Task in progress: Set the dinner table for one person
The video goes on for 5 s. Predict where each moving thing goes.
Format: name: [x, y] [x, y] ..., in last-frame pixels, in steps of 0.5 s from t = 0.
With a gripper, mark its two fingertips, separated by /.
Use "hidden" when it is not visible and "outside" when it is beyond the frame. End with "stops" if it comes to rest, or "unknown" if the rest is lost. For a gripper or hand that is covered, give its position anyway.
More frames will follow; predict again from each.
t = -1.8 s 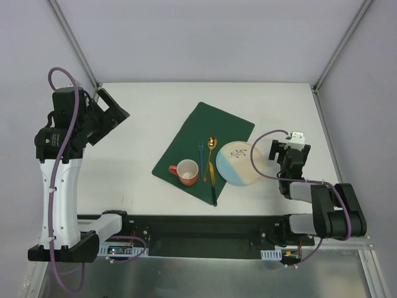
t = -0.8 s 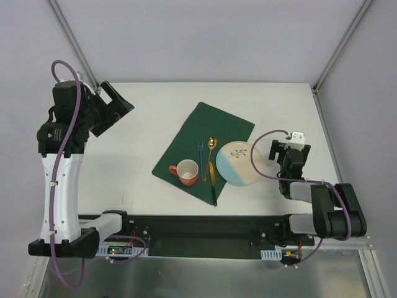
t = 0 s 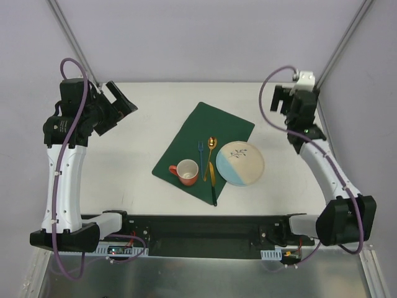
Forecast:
orange mug: [187, 172] [187, 172] [187, 172] [187, 172] [187, 172] [187, 172] [187, 172] [187, 172] [187, 172] [192, 169] [189, 158]
robot's left gripper: [115, 122]/[135, 106] [120, 133]/[139, 117] [140, 148]/[155, 132] [161, 154]/[178, 142] [144, 165]/[167, 157] [143, 159]/[165, 153] [162, 167]/[185, 162] [164, 179]/[187, 177] [168, 170]/[190, 167] [184, 167]/[184, 167] [179, 161]/[180, 161]
robot's right gripper: [277, 99]/[300, 101] [252, 106]/[272, 111] [249, 144]/[271, 148] [252, 157]/[275, 155] [249, 163]/[271, 160] [248, 166]/[268, 163] [239, 169]/[260, 165] [238, 172]/[259, 168] [240, 177]/[261, 172] [242, 178]/[263, 172] [242, 180]/[263, 174]

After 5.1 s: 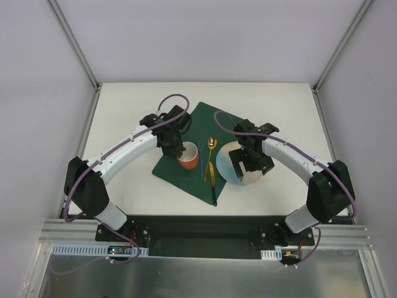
orange mug: [187, 155] [144, 140] [114, 140] [99, 144] stops
cream and blue plate: [240, 163] [240, 163] [240, 163] [240, 163] [240, 163] [240, 163] [240, 163] [240, 163] [240, 163] [239, 161] [244, 150]
robot's left gripper: [175, 156]/[176, 155] [122, 137]/[123, 136] [103, 148]/[103, 147] [91, 149]/[91, 148] [88, 150]/[89, 149] [82, 158]/[96, 142] [80, 153]/[94, 134] [105, 150]/[121, 132] [131, 155]/[149, 141] [135, 155]/[155, 142] [136, 154]/[157, 142]
robot's right gripper: [242, 180]/[263, 174] [242, 179]/[263, 173] [242, 181]/[263, 176] [242, 182]/[264, 176] [242, 180]/[263, 174] [240, 178]/[261, 172] [245, 170]/[265, 170] [256, 165]/[273, 174] [253, 164]/[269, 175] [260, 166]/[260, 166] [265, 153]/[265, 153]

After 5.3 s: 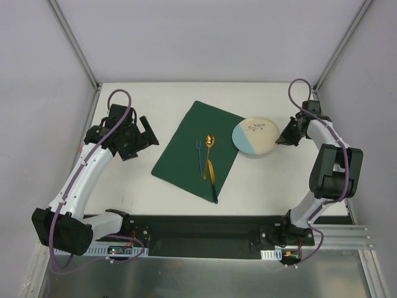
cream and blue plate: [256, 136] [278, 135] [291, 137] [296, 141] [298, 143] [298, 143] [299, 143] stops
robot's left gripper: [137, 154]/[157, 143] [137, 154]/[158, 143] [138, 155]/[159, 144] [139, 155]/[160, 144] [140, 155]/[160, 144] [141, 155]/[162, 144] [141, 158]/[161, 148] [141, 159]/[161, 148] [146, 151]/[166, 141] [183, 149]/[203, 144] [197, 155]/[218, 153]
robot's right gripper: [277, 142]/[278, 142] [300, 143]/[300, 144] [311, 148]/[311, 148] [317, 154]/[317, 154] [313, 150]/[324, 164] [301, 143]/[301, 143] [281, 147]/[281, 147] [290, 151]/[290, 151] [271, 133]/[283, 142] [243, 151]/[257, 156] [258, 152]/[274, 157]

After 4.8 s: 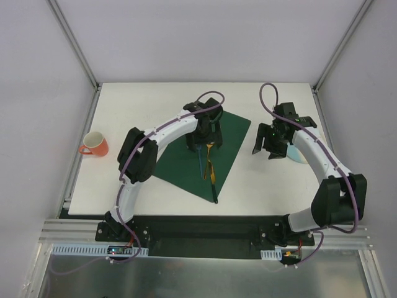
orange mug: [96, 144] [96, 144] [96, 144] [96, 144] [96, 144] [95, 144] [93, 144] [89, 147] [77, 158] [66, 168] hidden
blue fork: [200, 155] [200, 155] [208, 156] [193, 149] [156, 148] [132, 151] [125, 150] [120, 148] stops
gold spoon: [208, 153] [208, 153] [210, 153] [193, 146] [154, 145] [132, 149] [128, 146] [125, 145] stops
robot's left gripper: [196, 151]/[216, 148] [194, 158]/[214, 155] [207, 154]/[209, 153] [198, 148]/[199, 148] [136, 138]/[137, 138] [130, 151]/[130, 151] [119, 150]/[124, 147] [114, 140]/[133, 131] [128, 149]/[147, 139] [87, 165]/[102, 147] [73, 188]/[87, 168]
robot's right gripper: [254, 153]/[269, 157] [261, 157]/[277, 161] [263, 171]/[279, 176] [263, 172]/[279, 177] [260, 168]/[276, 173] [263, 170]/[279, 176] [266, 168]/[283, 174] [258, 161]/[274, 166] [252, 161]/[268, 165] stops

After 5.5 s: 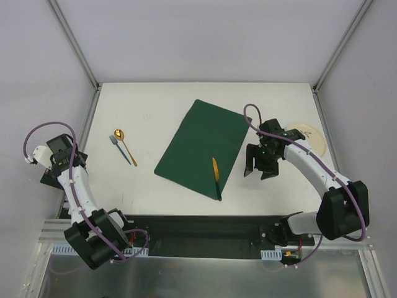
orange mug: hidden hidden [66, 168] [79, 163] [100, 155] [102, 151] [104, 147] [111, 151] [102, 167] [97, 177] [94, 178]
robot's left gripper: [65, 186]/[75, 164] [65, 191]/[68, 168] [65, 176]/[65, 175] [71, 166]/[71, 165] [89, 146]/[89, 145] [90, 139]/[90, 139] [102, 135]/[103, 135] [118, 145]/[118, 145] [118, 159]/[118, 158] [106, 155]/[123, 145] [100, 182]/[118, 167]
robot's right gripper: [245, 175]/[261, 178] [246, 173]/[262, 175] [246, 169]/[263, 170] [244, 167]/[260, 169] [239, 166]/[255, 168] [241, 165]/[257, 167] [242, 164]/[259, 166] [247, 168]/[263, 170] [248, 171]/[266, 172] [249, 171]/[266, 173] [246, 174]/[263, 176]

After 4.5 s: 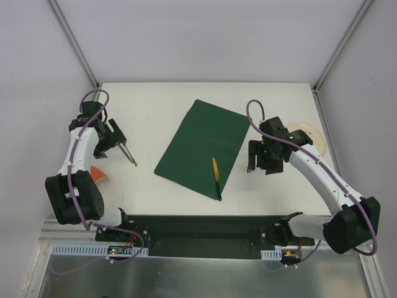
orange mug: [97, 177] [94, 178] [95, 180] [96, 180] [96, 179] [94, 178] [91, 175] [88, 172] [87, 173] hidden [91, 188]
robot's left gripper: [106, 155]/[123, 145] [100, 182]/[118, 167] [95, 183]/[112, 166] [97, 189]/[107, 168] [95, 195]/[102, 173] [92, 197]/[100, 176] [88, 185]/[98, 166] [86, 181]/[97, 163] [81, 177]/[93, 161] [83, 171]/[84, 170] [83, 167]/[95, 156]

